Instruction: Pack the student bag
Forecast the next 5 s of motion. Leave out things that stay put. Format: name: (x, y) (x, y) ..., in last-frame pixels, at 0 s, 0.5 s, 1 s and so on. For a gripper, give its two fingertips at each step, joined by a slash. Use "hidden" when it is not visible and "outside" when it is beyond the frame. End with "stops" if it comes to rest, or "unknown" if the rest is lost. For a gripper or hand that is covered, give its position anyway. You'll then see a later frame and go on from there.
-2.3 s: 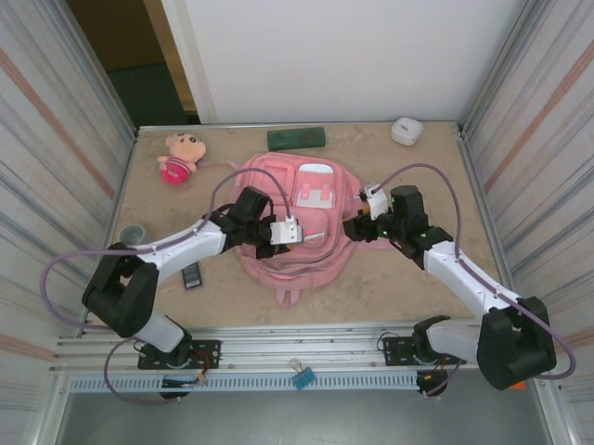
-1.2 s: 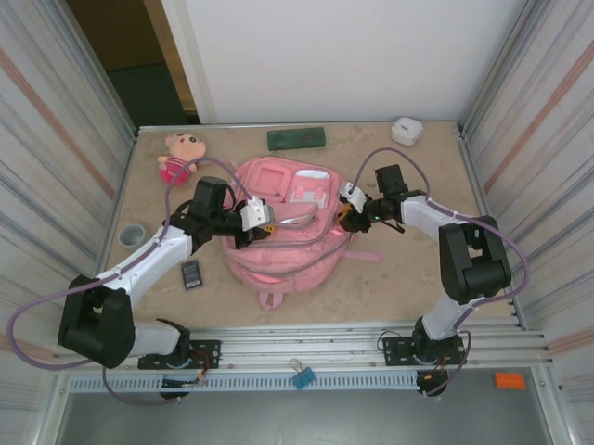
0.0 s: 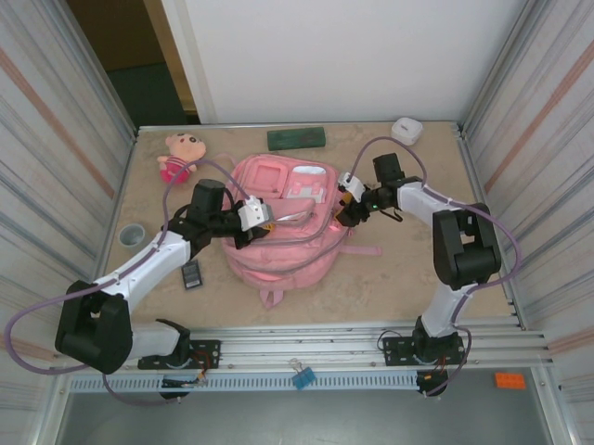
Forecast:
robot's left gripper: (274, 223)/(274, 225) (274, 223)/(274, 224) (277, 222)/(278, 223) (269, 223)/(269, 224) (269, 224)/(269, 225) (269, 224)/(269, 225) (269, 224)/(269, 225) (270, 223)/(271, 224) (268, 215)/(269, 216) stops
robot's right gripper: (333, 216)/(338, 203) (334, 209)/(334, 208) (330, 217)/(331, 214) (335, 218)/(340, 205) (328, 217)/(330, 207) (329, 217)/(329, 209) (328, 215)/(329, 213) (331, 211)/(331, 210) (321, 228)/(322, 228) stops

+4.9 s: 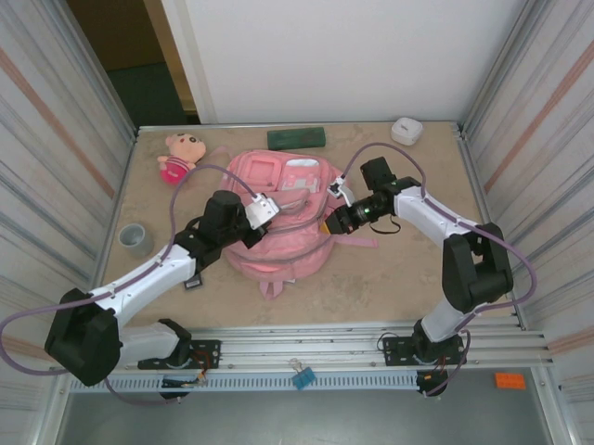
pink backpack: (282, 217) (285, 217) (290, 219) (292, 220) (293, 220) (293, 220) (291, 221) (291, 221) (316, 222) (317, 222) (331, 219)
robot's left gripper: (268, 213)/(269, 214) (283, 215)/(284, 216) (294, 217)/(295, 217) (296, 218)/(297, 219) (294, 219)/(298, 225) (292, 247)/(303, 252) (291, 254)/(304, 257) (301, 252)/(302, 252) (293, 252)/(293, 252) (307, 253)/(307, 253) (297, 247)/(297, 247)
robot's right gripper: (320, 229)/(320, 228) (305, 242)/(305, 242) (297, 247)/(299, 247) (306, 224)/(318, 230) (313, 224)/(313, 225) (311, 226)/(311, 226) (309, 226)/(309, 227) (314, 227)/(314, 227) (335, 218)/(340, 222) (320, 229)/(327, 236) (355, 220)/(355, 220)

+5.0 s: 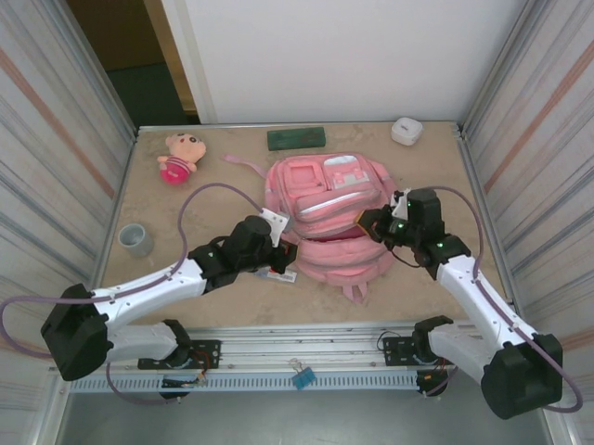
pink backpack: (331, 219) (334, 218) (338, 218) (345, 224) stops
robot's left gripper: (297, 247)/(297, 247) (309, 245)/(309, 245) (299, 234)/(300, 234) (286, 217)/(286, 217) (264, 207)/(281, 208) (243, 232)/(261, 226) (200, 259)/(217, 243) (187, 259)/(207, 241) (210, 194)/(230, 184) (238, 157)/(255, 149) (253, 152)/(268, 142)
robot's right gripper: (355, 220)/(355, 220) (332, 228)/(340, 238) (346, 220)/(346, 221) (350, 212)/(351, 213) (354, 213)/(357, 216) (361, 232)/(380, 239) (310, 254)/(333, 243) (288, 230)/(310, 219) (313, 165)/(333, 168) (315, 135)/(332, 142) (312, 131)/(328, 140)

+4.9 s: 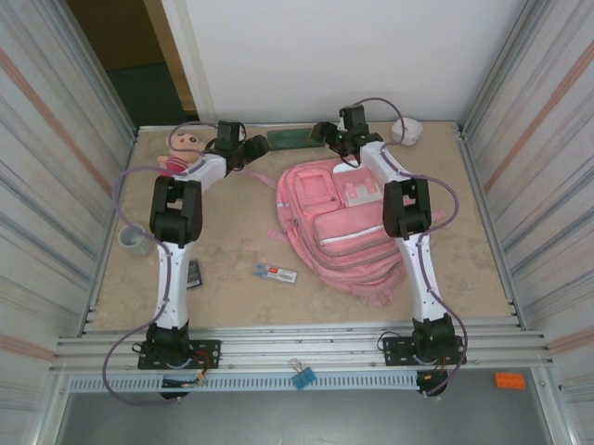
dark green pencil case: (296, 138) (296, 138) (293, 142) (292, 148) (297, 162) (302, 175) (308, 190) (315, 208) (330, 219) (375, 207) (412, 198)
robot's left gripper: (251, 153)/(266, 144) (259, 142)/(271, 132) (267, 138)/(274, 132) (259, 147)/(265, 142) (250, 147)/(257, 142) (250, 155)/(259, 150) (287, 198)/(299, 193) (241, 200)/(258, 192) (219, 223)/(236, 213) (223, 218)/(240, 211) (317, 207)/(331, 230)
robot's right gripper: (313, 131)/(329, 140) (311, 128)/(325, 138) (316, 130)/(323, 137) (310, 139)/(316, 143) (304, 139)/(310, 143) (309, 151)/(316, 154) (338, 208)/(352, 212) (322, 229)/(347, 208) (308, 235)/(323, 209) (317, 213)/(331, 197) (405, 197)/(424, 205)

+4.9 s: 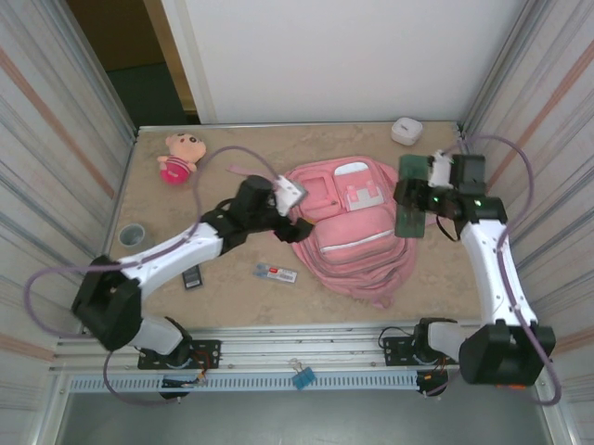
pink backpack: (347, 227) (347, 227) (347, 226) (347, 225) (345, 222) (343, 219) stops
dark green pencil case: (411, 197) (414, 206) (418, 215) (420, 225) (418, 235) (416, 246) (417, 247) (420, 245) (401, 237) (381, 229) (357, 223)
robot's left gripper: (295, 205)/(312, 223) (357, 228)/(362, 255) (359, 240)/(361, 270) (358, 244)/(358, 246) (350, 205)/(351, 207) (343, 179)/(344, 181) (349, 221)/(350, 228) (356, 225)/(358, 254) (356, 231)/(356, 232) (349, 196)/(349, 197) (347, 193)/(347, 193)
robot's right gripper: (395, 189)/(415, 193) (409, 208)/(424, 219) (410, 209)/(424, 221) (411, 212)/(425, 225) (405, 226)/(418, 242) (406, 233)/(419, 251) (414, 232)/(427, 251) (411, 230)/(424, 248) (407, 229)/(419, 247) (373, 215)/(384, 233) (361, 204)/(372, 227)

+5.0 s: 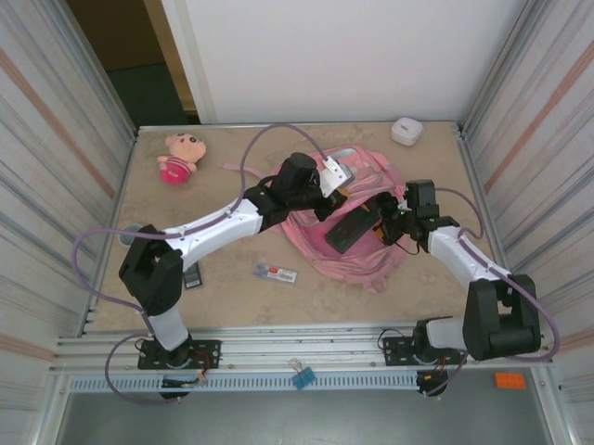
small stationery pack with red and white label: (276, 273) (276, 273) (276, 273) (276, 273) (276, 273) (276, 273) (276, 273) (277, 273) (320, 233) (372, 215) (411, 228)
robot's left gripper: (347, 193)/(347, 193) (347, 190)/(347, 191) (347, 189)/(348, 190) (342, 183)/(342, 183) (340, 190)/(341, 191) (305, 175)/(324, 188) (220, 227)/(245, 221) (207, 240)/(230, 229) (225, 229)/(249, 226) (315, 205)/(333, 229) (345, 212)/(355, 237)
robot's right gripper: (361, 204)/(371, 227) (352, 230)/(360, 245) (328, 214)/(333, 221) (326, 202)/(331, 211) (360, 217)/(372, 225) (337, 236)/(355, 228) (268, 281)/(282, 257) (267, 284)/(275, 268) (289, 246)/(298, 237) (387, 214)/(397, 220) (404, 221)/(412, 228)

